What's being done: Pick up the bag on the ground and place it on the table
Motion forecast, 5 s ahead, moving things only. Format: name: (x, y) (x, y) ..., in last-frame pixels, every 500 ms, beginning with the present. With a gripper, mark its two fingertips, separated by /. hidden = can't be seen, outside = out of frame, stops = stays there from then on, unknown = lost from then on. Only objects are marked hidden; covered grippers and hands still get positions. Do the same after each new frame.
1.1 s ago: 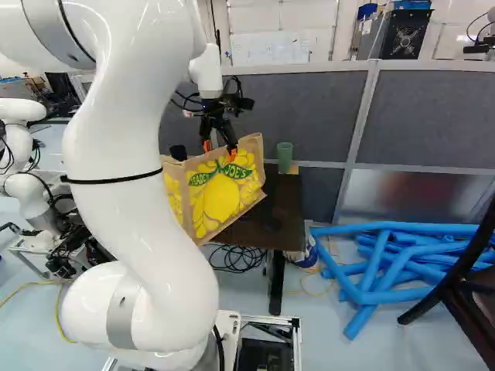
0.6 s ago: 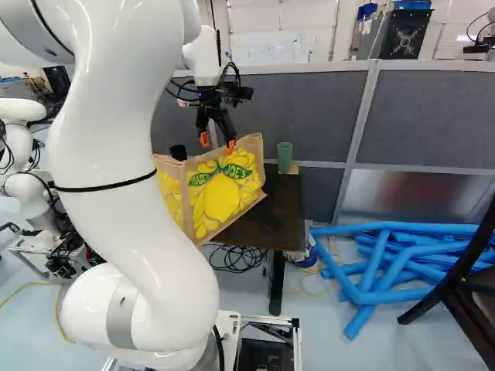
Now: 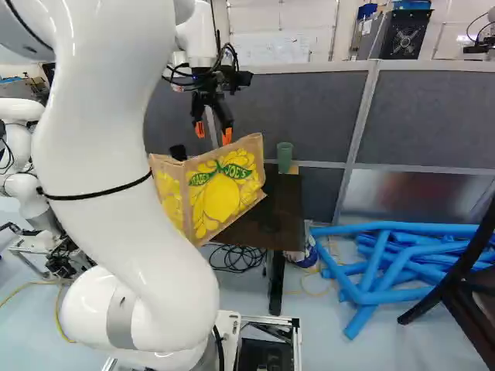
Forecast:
black gripper with orange fingertips: (200, 138)/(227, 145) (200, 137)/(226, 144) (200, 136)/(226, 143) (200, 136)/(226, 143) (200, 136)/(226, 142) (200, 135)/(226, 142) (200, 135)/(226, 142) (200, 135)/(226, 142) (201, 137)/(227, 145) (202, 141)/(229, 149) (205, 145)/(233, 155)

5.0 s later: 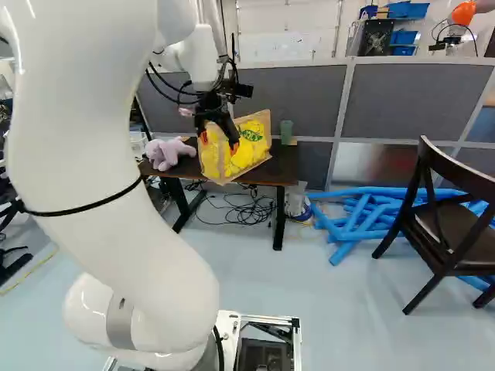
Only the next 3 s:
black gripper with orange fingertips: (205, 145)/(233, 155) (208, 149)/(237, 161) (211, 155)/(241, 166) (214, 161)/(243, 170) (217, 166)/(245, 173) (219, 171)/(248, 176) (220, 175)/(249, 179)

